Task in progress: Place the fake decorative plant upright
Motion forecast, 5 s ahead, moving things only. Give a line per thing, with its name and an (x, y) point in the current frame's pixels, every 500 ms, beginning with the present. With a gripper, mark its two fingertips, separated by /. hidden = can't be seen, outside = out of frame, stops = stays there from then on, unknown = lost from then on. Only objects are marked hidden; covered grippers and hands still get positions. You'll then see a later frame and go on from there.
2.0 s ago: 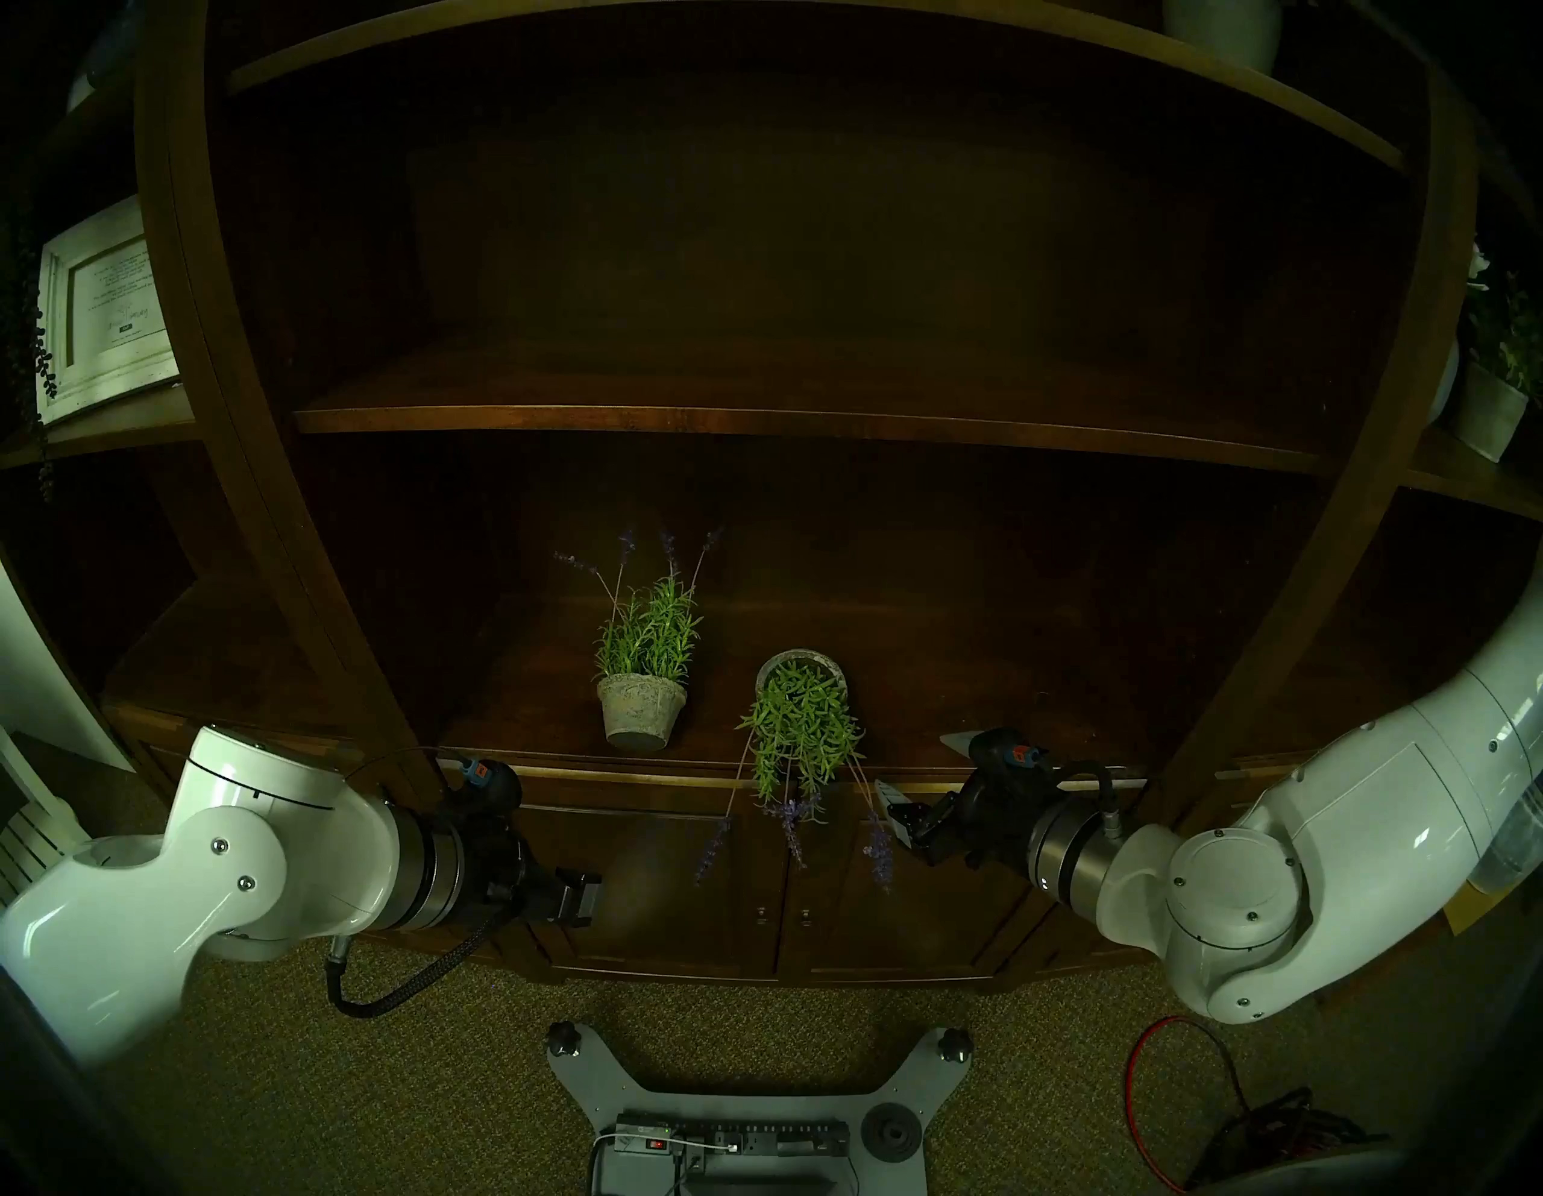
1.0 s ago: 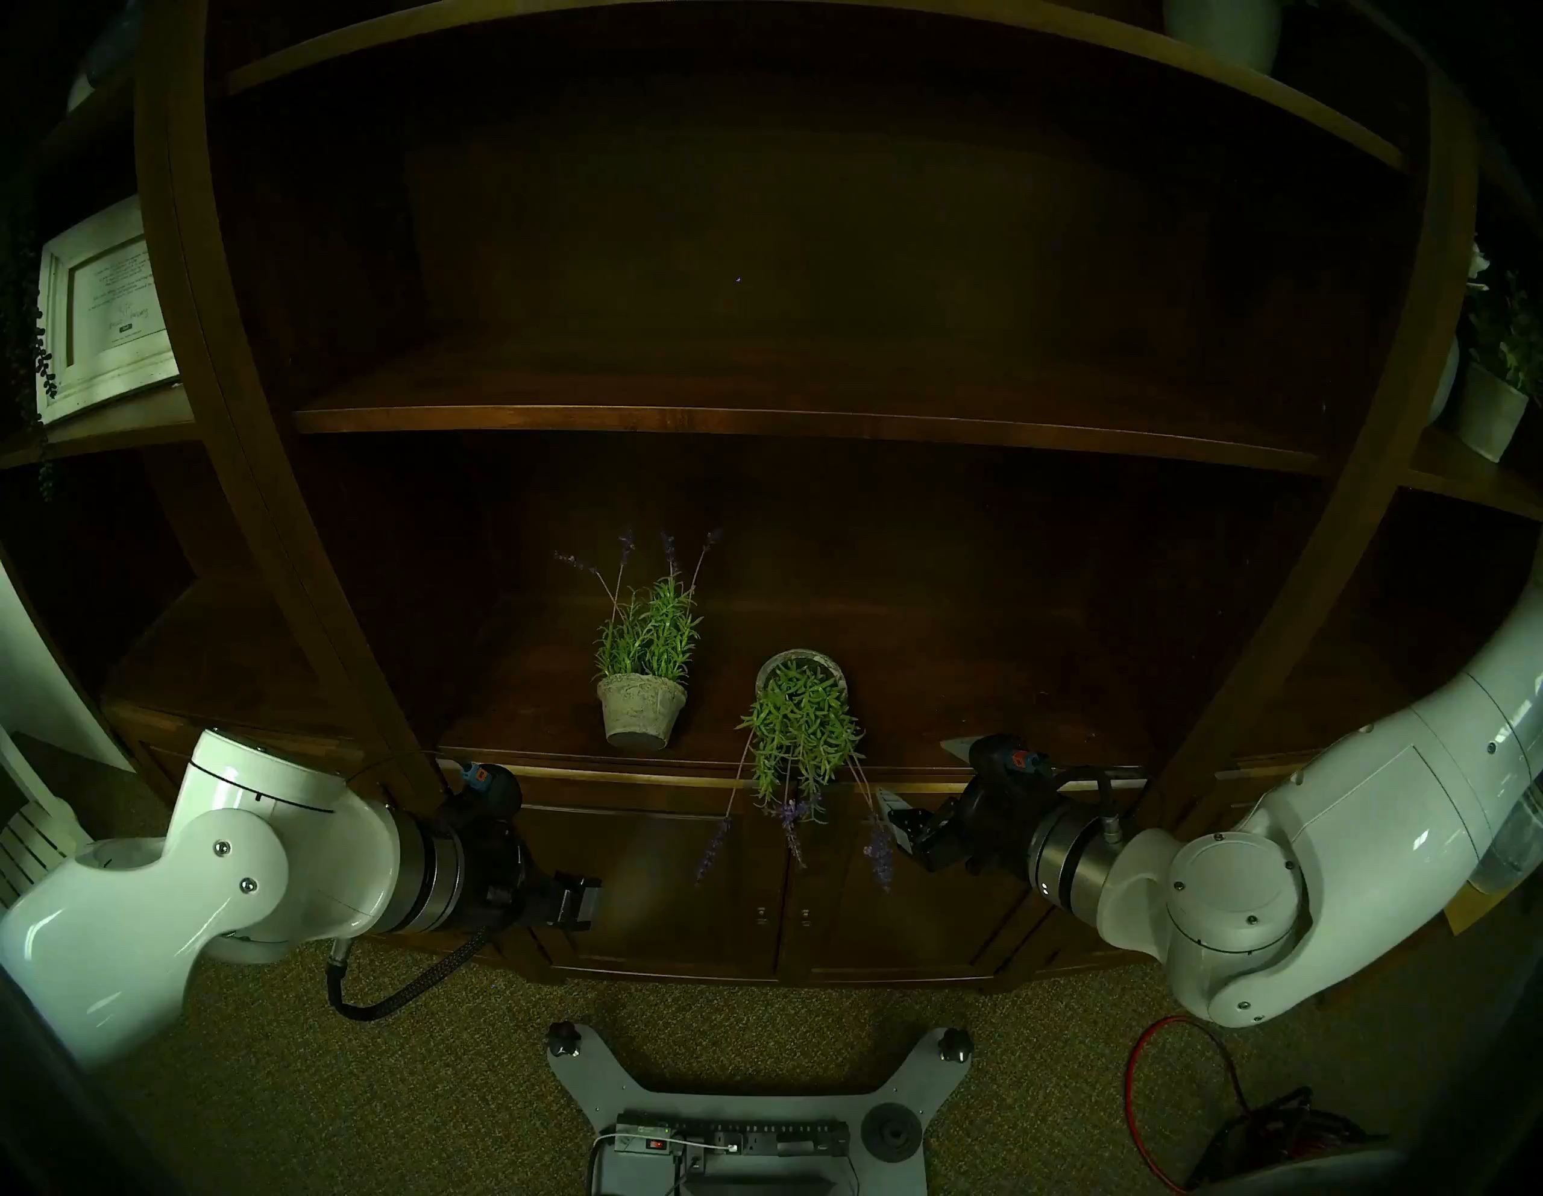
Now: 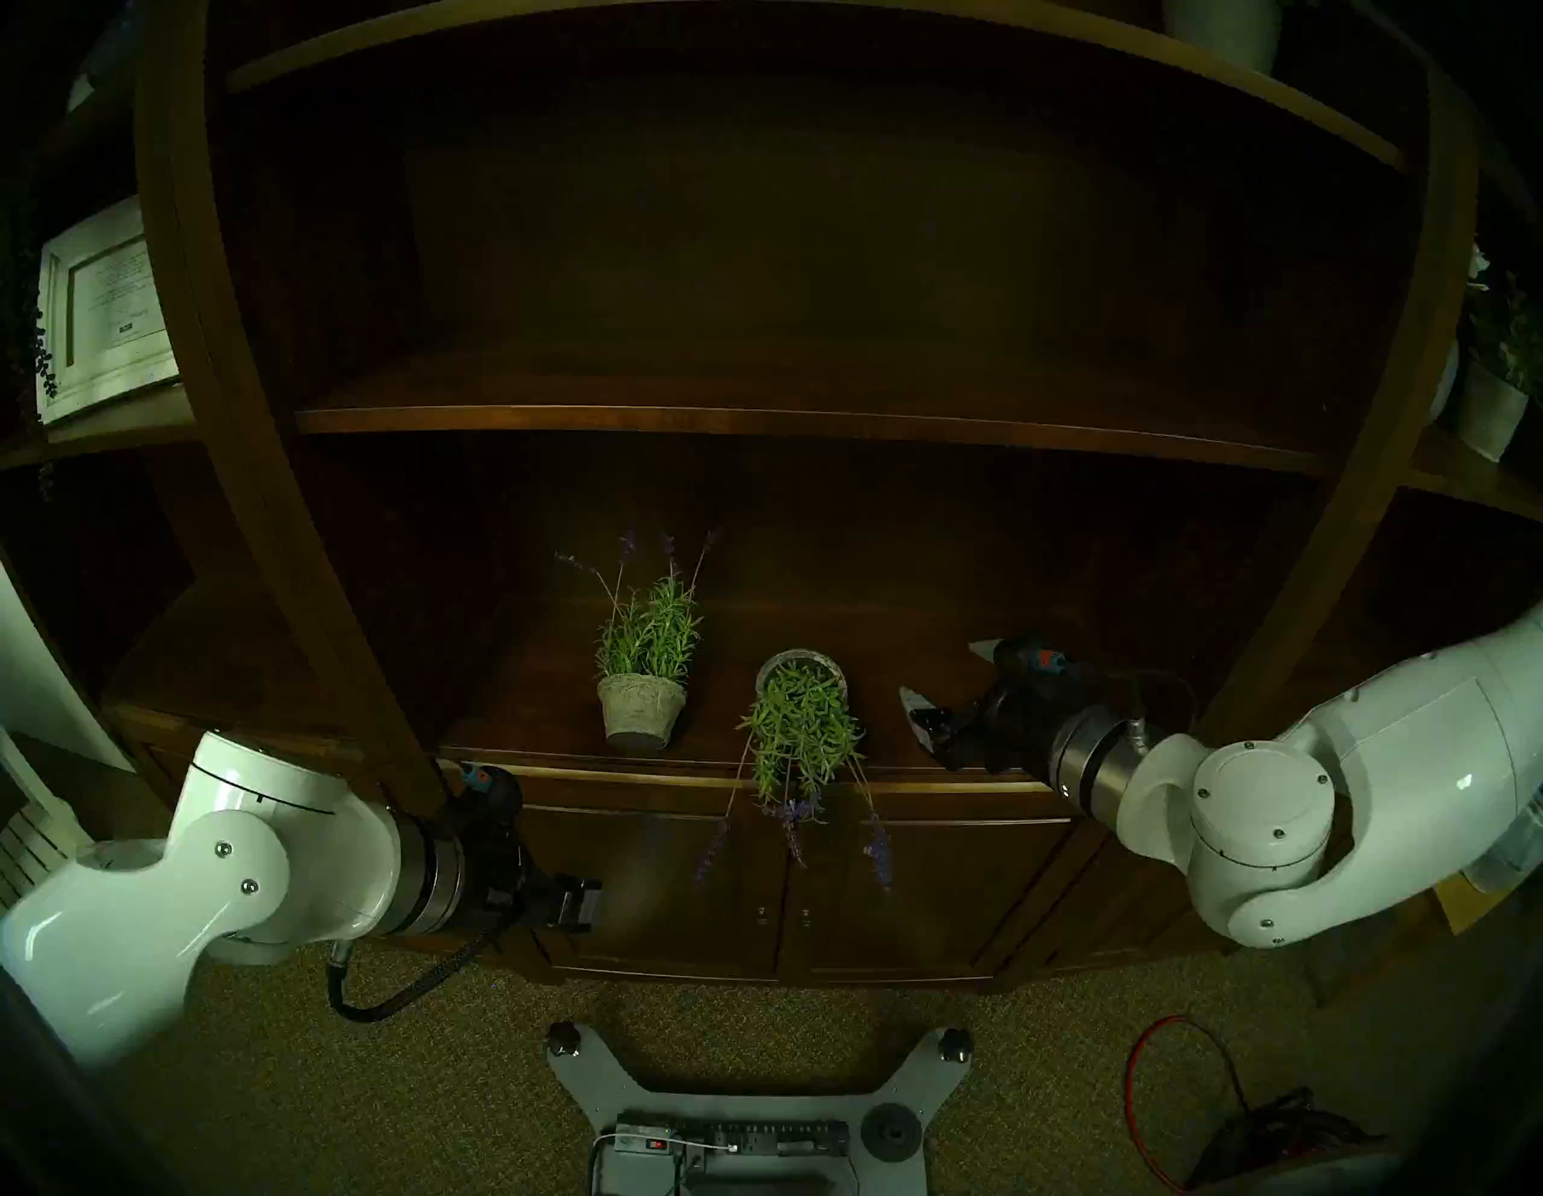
robot's right gripper: (1000, 668)/(933, 709) (954, 642)/(889, 689) (926, 594)/(863, 638) (898, 628)/(837, 664) (884, 644)/(824, 681) (866, 632)/(806, 668) (856, 625)/(796, 660) (856, 628)/(797, 664) (850, 631)/(791, 666) (838, 635)/(781, 672) (833, 638)/(777, 676)

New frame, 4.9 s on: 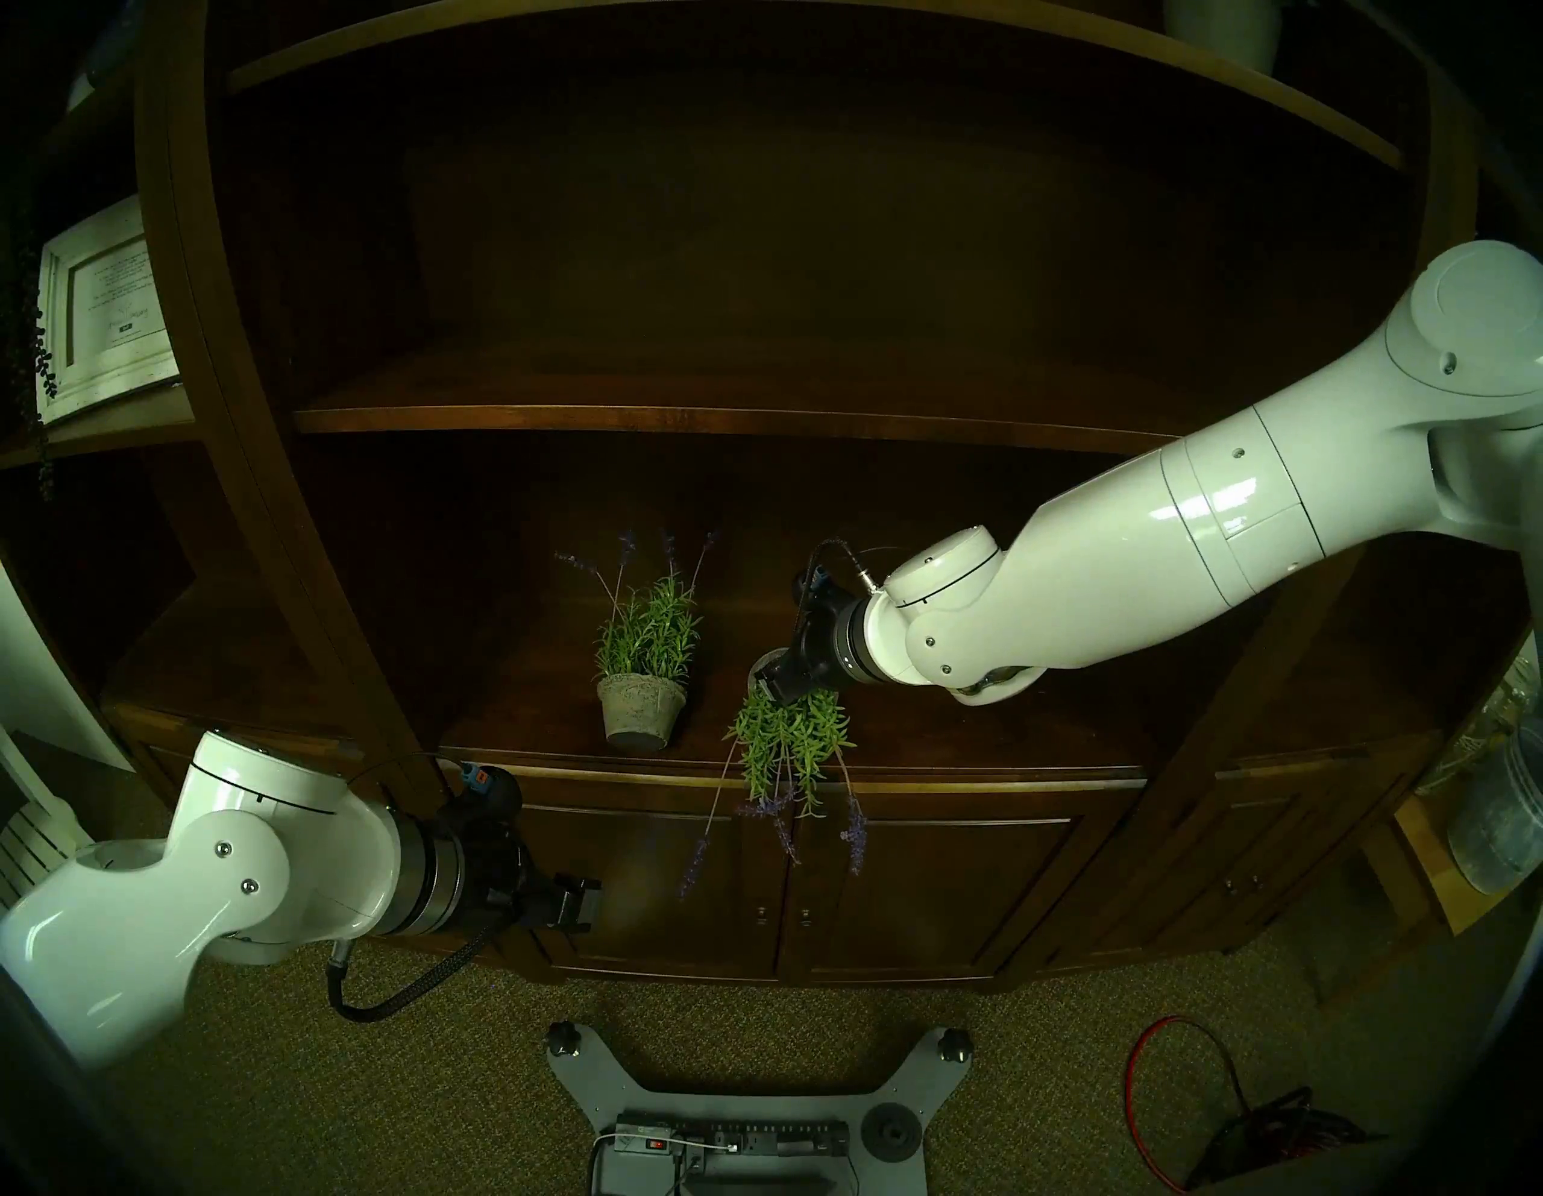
artificial lavender plant in grey pot: (786, 733) (794, 735) (802, 738) (788, 724) (780, 682) (798, 625) (822, 620) stops
robot's right gripper: (834, 638)/(777, 676) (832, 645)/(784, 676) (834, 649)/(802, 670) (833, 652)/(815, 662) (836, 644)/(831, 646) (866, 643)/(863, 644) (880, 662)/(878, 662) (881, 667)/(878, 668) (888, 670)/(867, 675) (890, 672)/(857, 680) (893, 676)/(846, 687)

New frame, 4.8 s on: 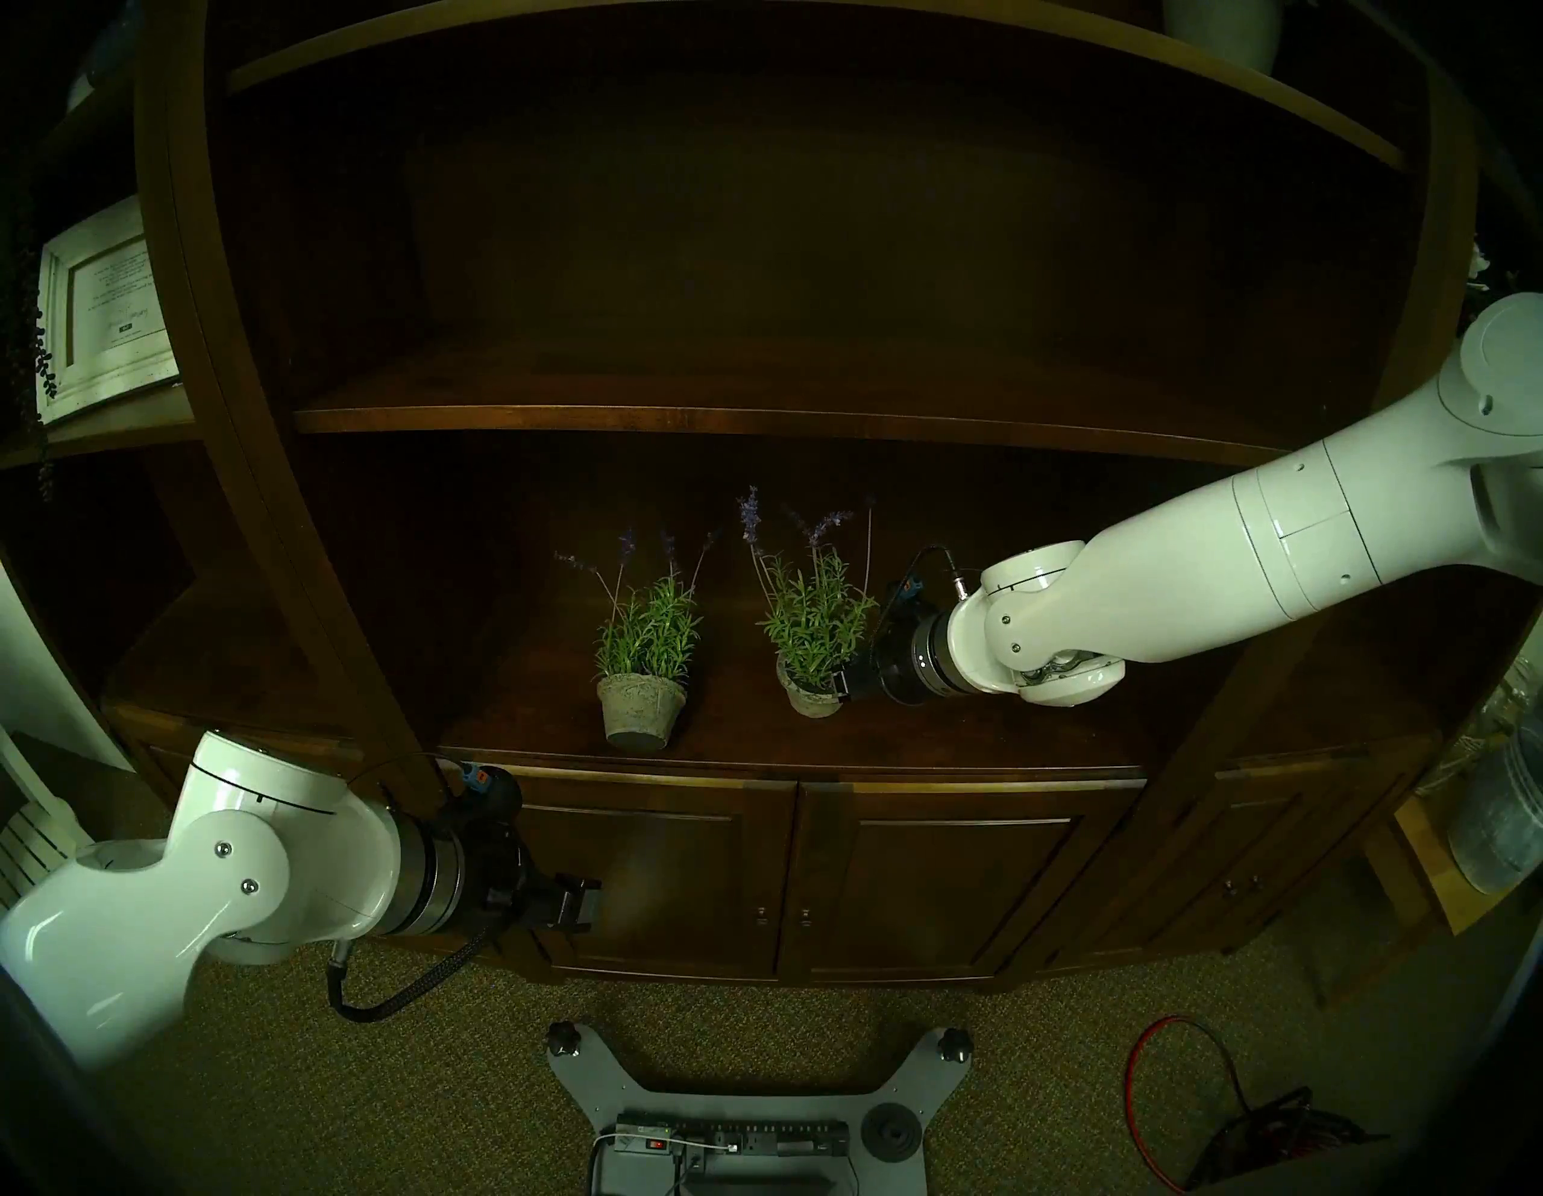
robot's right gripper: (896, 671)/(849, 682) (890, 678)/(842, 689) (895, 669)/(846, 680) (895, 682)/(843, 697) (915, 701)/(858, 719) (948, 707)/(875, 729) (974, 676)/(905, 705) (948, 722)/(894, 780) stops

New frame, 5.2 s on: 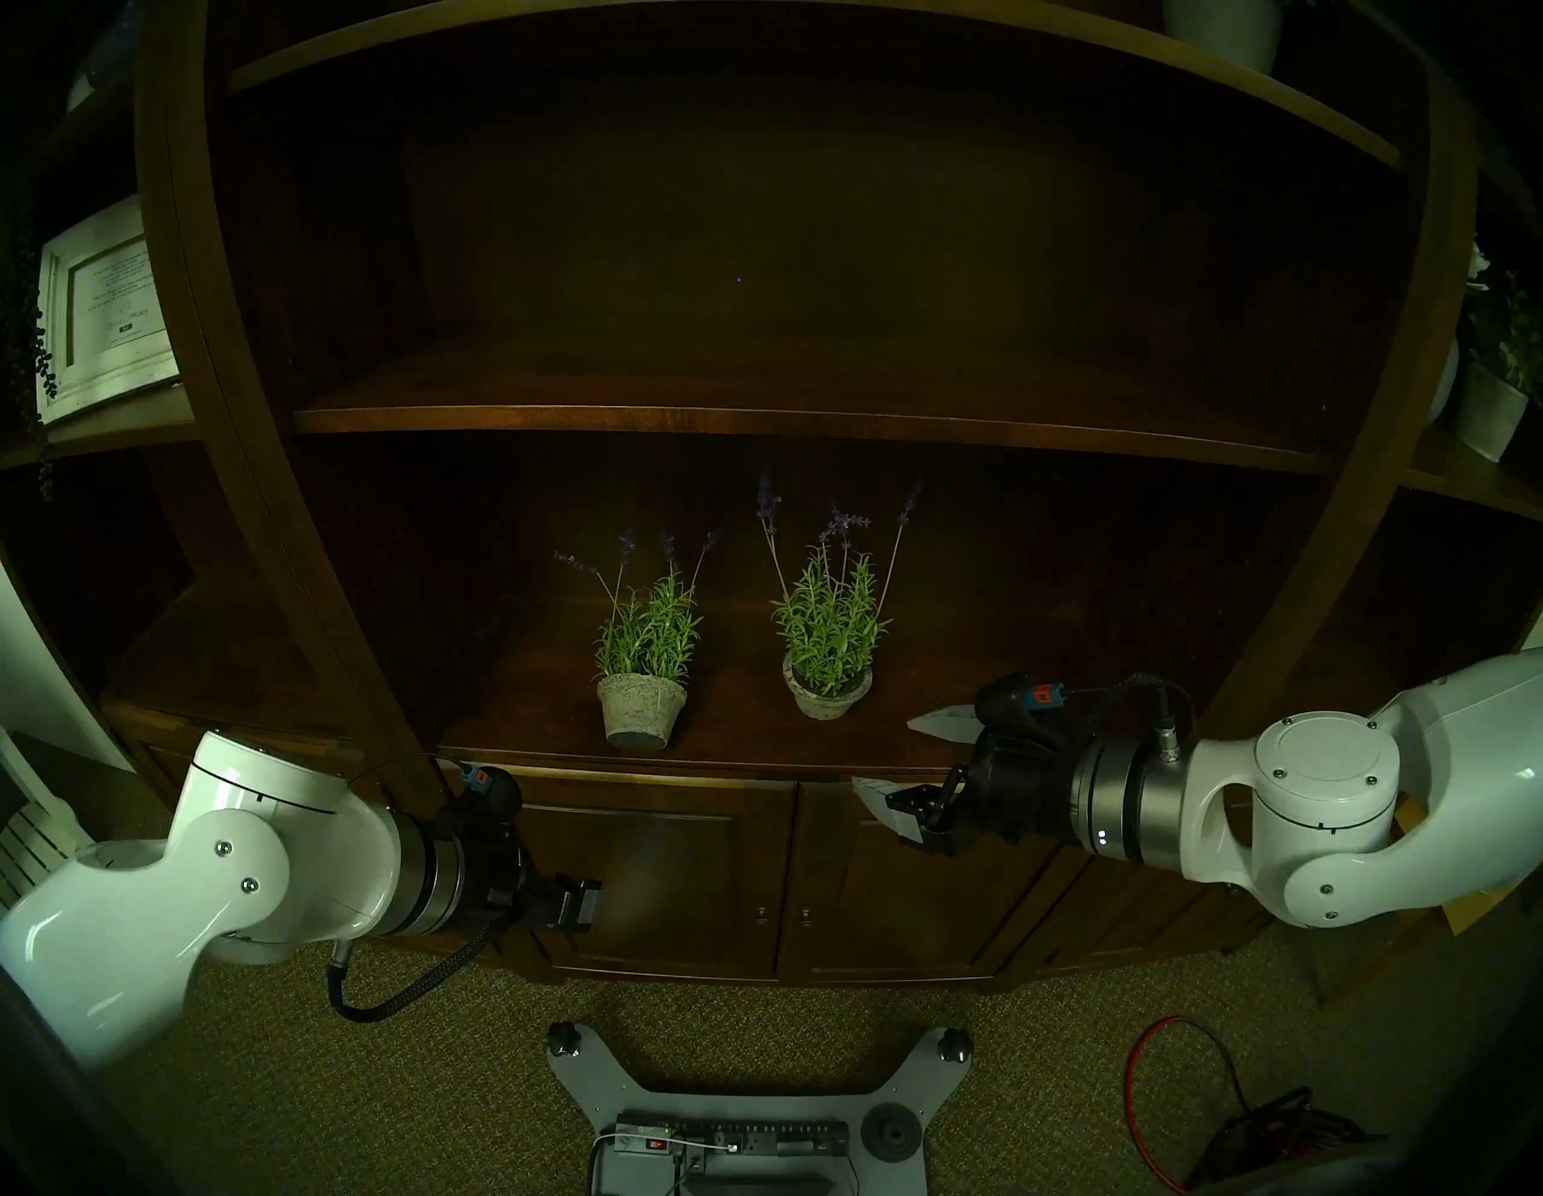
artificial lavender plant in grey pot: (644, 658) (644, 658) (644, 658) (644, 658) (644, 658) (644, 658) (648, 657) (668, 651) (647, 651) (627, 651) (611, 652)
robot's left gripper: (501, 867)/(575, 891) (502, 832)/(575, 850) (504, 806)/(573, 823) (526, 776)/(597, 791) (545, 745)/(616, 751) (568, 722)/(638, 725) (590, 713)/(659, 711) (615, 709)/(681, 707) (591, 694)/(641, 700) (560, 694)/(606, 706) (555, 703)/(589, 716)

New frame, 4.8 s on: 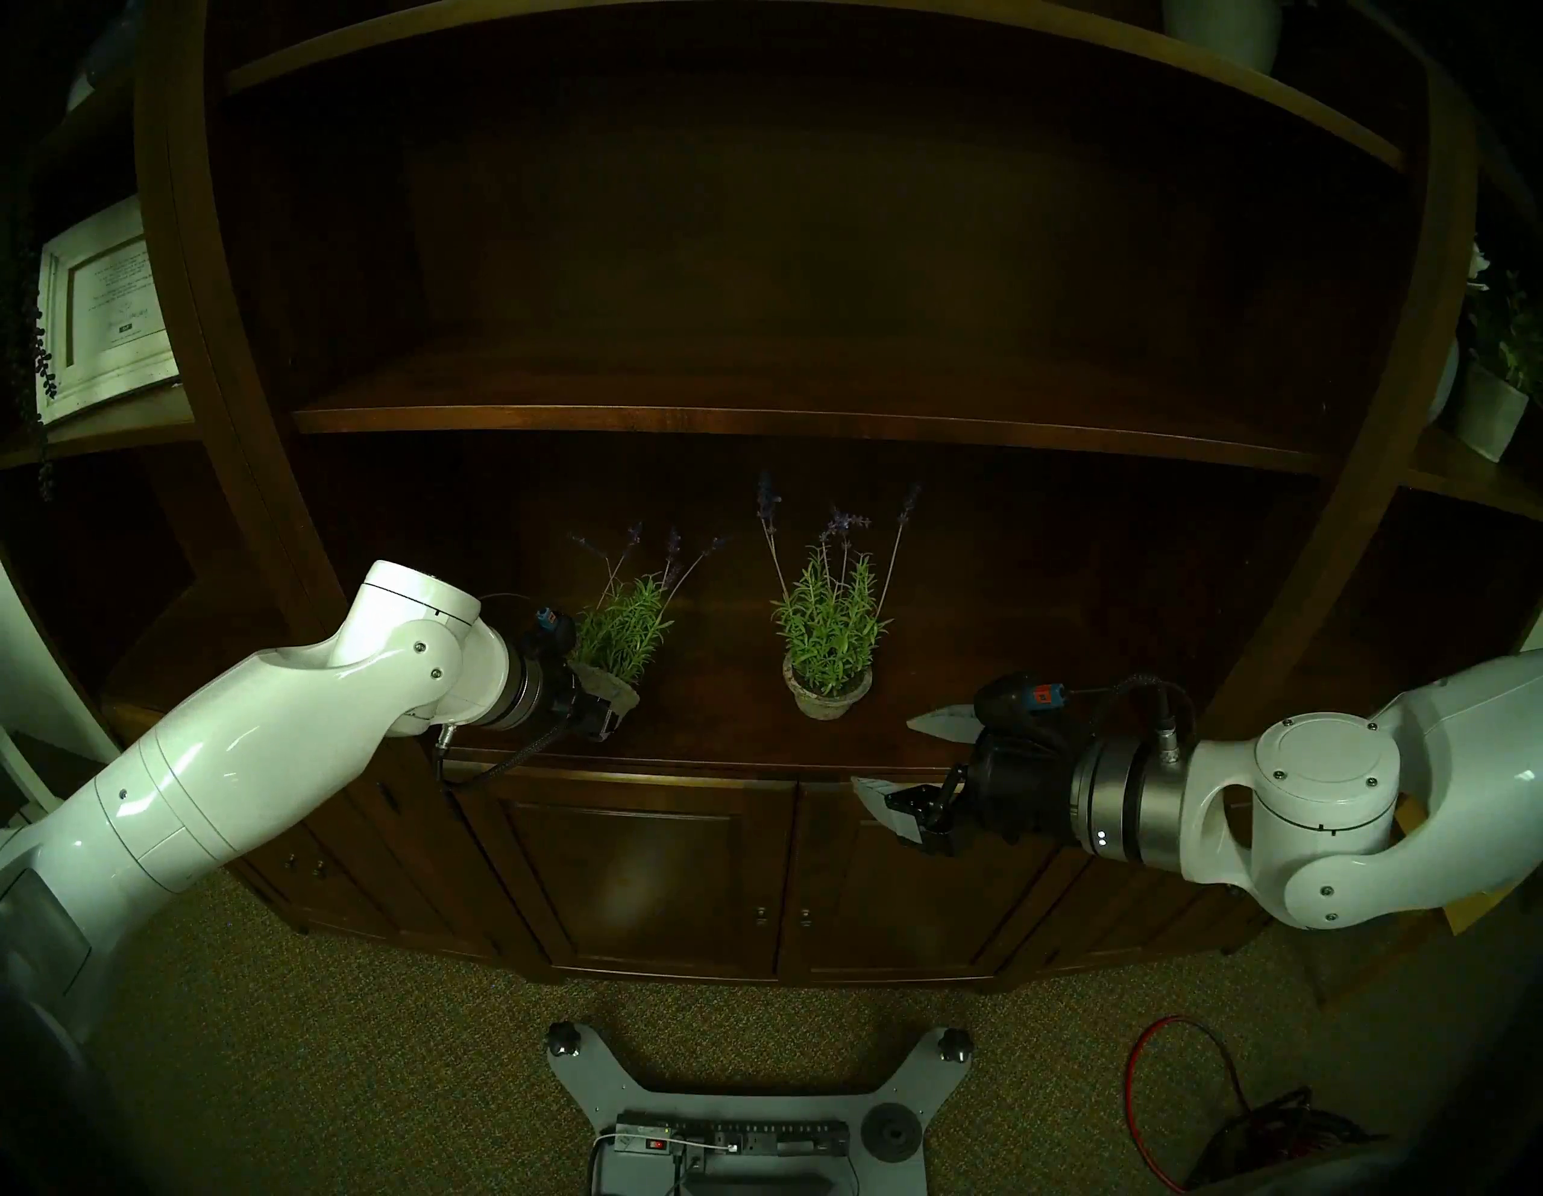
artificial lavender plant in grey pot: (615, 651) (606, 655) (609, 661) (615, 664) (607, 643) (622, 628) (640, 628) (641, 638) (630, 651) (615, 667) (603, 676)
robot's left gripper: (556, 699)/(595, 713) (550, 709)/(584, 722) (548, 716)/(582, 728) (562, 727)/(596, 738) (557, 705)/(592, 715) (572, 691)/(606, 702) (603, 689)/(637, 701) (602, 711)/(635, 723) (597, 718)/(630, 730) (588, 745)/(620, 758) (584, 746)/(617, 759)

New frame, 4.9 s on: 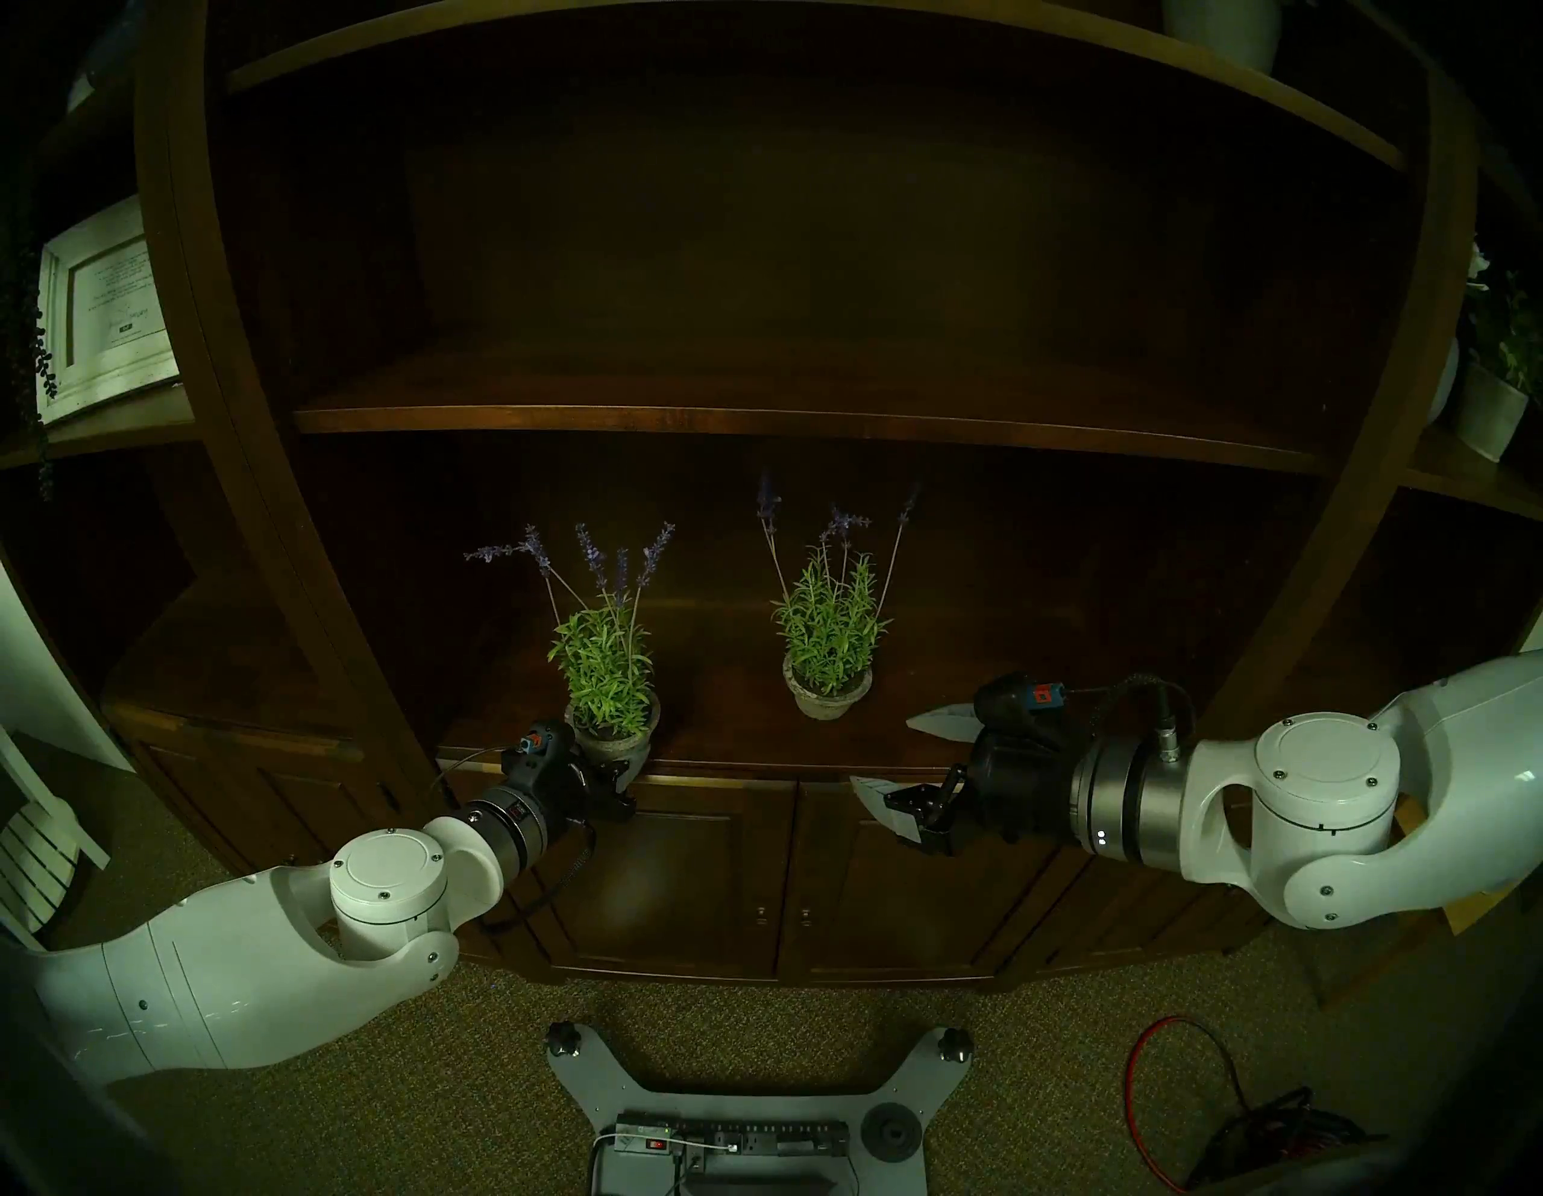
artificial lavender plant in grey pot: (603, 680) (606, 661) (609, 643) stops
robot's left gripper: (584, 747)/(618, 760) (585, 730)/(618, 741) (592, 714)/(624, 724) (599, 702)/(630, 711) (599, 703)/(629, 712) (598, 704)/(628, 713) (594, 709)/(628, 719) (586, 710)/(630, 722) (574, 721)/(632, 739) (551, 741)/(611, 759) (558, 780)/(621, 805)

